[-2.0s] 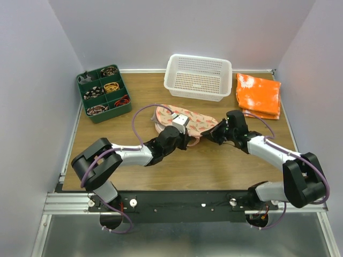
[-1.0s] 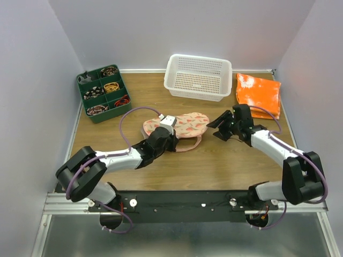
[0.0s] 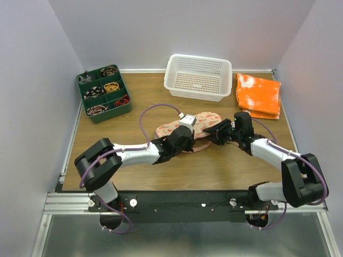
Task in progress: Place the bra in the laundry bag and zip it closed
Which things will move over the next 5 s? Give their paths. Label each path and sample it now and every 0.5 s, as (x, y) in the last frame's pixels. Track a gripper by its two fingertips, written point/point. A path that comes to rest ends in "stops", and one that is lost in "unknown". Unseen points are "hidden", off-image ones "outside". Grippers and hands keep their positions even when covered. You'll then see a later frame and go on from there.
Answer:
pink floral mesh laundry bag: (190, 125) (191, 124) (191, 125) (191, 125) (189, 124) (191, 121) (193, 119) (195, 117) (192, 117) (190, 118) (192, 117)
left gripper: (193, 140)/(195, 141) (195, 138)/(196, 139) (190, 141)/(191, 142) (182, 143)/(183, 144) (178, 144)/(179, 145) (184, 141)/(185, 142) (190, 138)/(191, 139) (194, 135)/(195, 136) (186, 139)/(187, 140) (184, 140)/(185, 141) (190, 137)/(191, 138)
right gripper: (203, 130)/(205, 137) (204, 131)/(205, 133) (204, 130)/(205, 132) (205, 128)/(206, 130) (203, 126)/(205, 128) (199, 126)/(201, 130) (195, 127)/(198, 132) (195, 128)/(196, 130) (192, 128)/(194, 130) (193, 125)/(197, 132) (192, 129)/(196, 137)

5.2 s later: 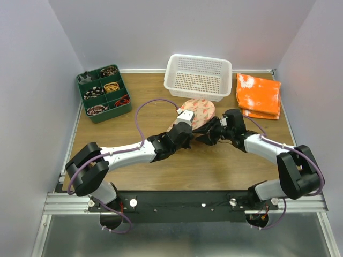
pink floral mesh laundry bag: (193, 116) (193, 116) (192, 116) (192, 116) (192, 116) (192, 116) (192, 116) (193, 116) (196, 117) (201, 119) (206, 121)
pale grey-lilac bra: hidden hidden hidden hidden hidden hidden (187, 125) (187, 125) (190, 125) (194, 126) (199, 126)
left gripper: (192, 135)/(193, 137) (192, 135)/(193, 137) (191, 136)/(192, 137) (191, 136)/(192, 137) (183, 134)/(189, 136) (167, 134)/(179, 138) (161, 138)/(173, 141) (167, 137)/(176, 139) (174, 138)/(177, 139) (178, 136)/(180, 137) (182, 134)/(184, 135)
right gripper: (192, 131)/(195, 139) (192, 130)/(194, 137) (191, 129)/(194, 134) (192, 128)/(194, 132) (192, 129)/(193, 131) (192, 128)/(193, 131) (192, 128)/(193, 131) (192, 128)/(193, 131) (193, 129)/(194, 131) (194, 130)/(196, 133) (196, 132)/(198, 134)

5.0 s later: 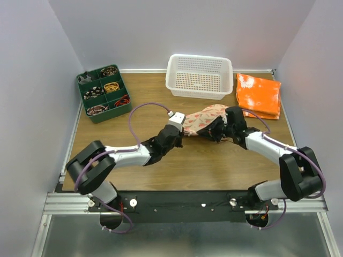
pink floral mesh laundry bag: (206, 121) (206, 124) (206, 127) (207, 127) (209, 126) (210, 126) (210, 126) (210, 125) (212, 128) (212, 139) (202, 168)
pale grey-lilac bra: (199, 126) (198, 132) (198, 135) (198, 134) (198, 134) (199, 134) (199, 134) (199, 134) (200, 135) (202, 137) hidden
left gripper: (182, 134)/(184, 135) (176, 138)/(177, 139) (176, 141)/(177, 142) (177, 142)/(178, 144) (177, 141)/(178, 143) (178, 141)/(179, 143) stops
right gripper: (196, 132)/(198, 134) (201, 136)/(204, 139) (200, 131)/(206, 135) (194, 134)/(202, 137) (187, 143)/(193, 145) (183, 144)/(188, 147) (182, 143)/(188, 147) (181, 141)/(188, 148) (183, 142)/(188, 147) (183, 145)/(186, 147) (182, 146)/(185, 148)

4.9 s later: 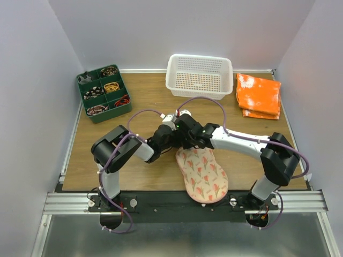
pink floral mesh laundry bag: (202, 170) (204, 162) (205, 154) (204, 152) (206, 152) (206, 151) (206, 153) (206, 156) (207, 153) (207, 147) (206, 131)
pale grey-lilac bra: hidden hidden (194, 150) (193, 147) (194, 147) (195, 147) hidden hidden hidden (199, 147) (198, 138)
left gripper: (181, 140)/(182, 142) (177, 138)/(178, 139) (171, 138)/(172, 140) (168, 136)/(168, 138) (171, 133)/(171, 135) (172, 135)/(173, 137) (174, 136)/(174, 138) (177, 137)/(177, 139) (179, 141)/(179, 143) (180, 146)/(180, 149) (181, 147)/(181, 150)
right gripper: (183, 147)/(185, 148) (181, 143)/(183, 145) (176, 141)/(179, 143) (176, 141)/(179, 143) (178, 142)/(180, 144) (178, 142)/(181, 144) (178, 143)/(181, 144) (178, 143)/(181, 144) (178, 142)/(181, 144) stops

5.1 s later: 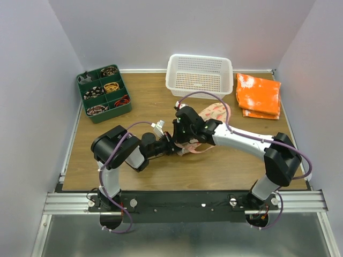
pink floral mesh laundry bag: (206, 126) (206, 134) (212, 149) (216, 154) (214, 153) (212, 153) (210, 151) (210, 147) (214, 149) (217, 150) (220, 150)
pale grey-lilac bra: (197, 135) (198, 140) (203, 149) (206, 152) (204, 152) (202, 153) (200, 152) (201, 151) (204, 151) (207, 151) (209, 152)
left gripper: (181, 147)/(181, 150) (181, 146)/(181, 149) (183, 141)/(183, 144) (186, 137)/(186, 139) (186, 138)/(186, 140) (183, 144)/(183, 146) (182, 147)/(182, 149) (183, 149)/(183, 151) (185, 147)/(185, 149) (187, 145)/(187, 147) (188, 144)/(188, 146)
right gripper: (175, 141)/(178, 143) (174, 142)/(181, 144) (180, 138)/(191, 142) (193, 147)/(206, 154) (199, 161)/(212, 171) (202, 155)/(214, 167) (197, 141)/(209, 151) (189, 129)/(202, 136) (187, 129)/(200, 134) (185, 129)/(198, 133) (185, 132)/(196, 134)

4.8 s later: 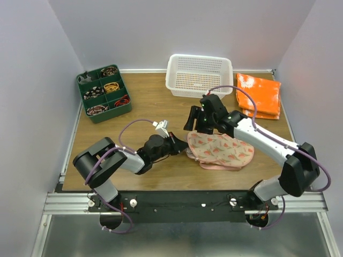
pink floral mesh laundry bag: (220, 150) (220, 150) (220, 150) (220, 150) (214, 144) (210, 140) (206, 137) (204, 134) (203, 131) (204, 128) (204, 126)
pale grey-lilac bra: (209, 152) (209, 152) (209, 152) (208, 152) (205, 146) (202, 144) (199, 141) (198, 139) (197, 136) stops
left gripper: (188, 144)/(188, 146) (189, 144)/(189, 146) (189, 143)/(189, 146) (190, 143)/(190, 145) (188, 143)/(188, 148) (186, 142)/(188, 149) (186, 142)/(188, 149) (185, 141)/(189, 148) (185, 140)/(190, 147) (185, 135)/(191, 140) (181, 137)/(186, 139)
right gripper: (184, 130)/(197, 132) (186, 135)/(195, 136) (188, 139)/(194, 139) (189, 140)/(192, 140) (185, 136)/(188, 137) (182, 135)/(185, 136) (180, 135)/(183, 135) (178, 134)/(183, 135) (177, 132)/(185, 134) (188, 138)/(199, 142) (198, 143)/(210, 152)

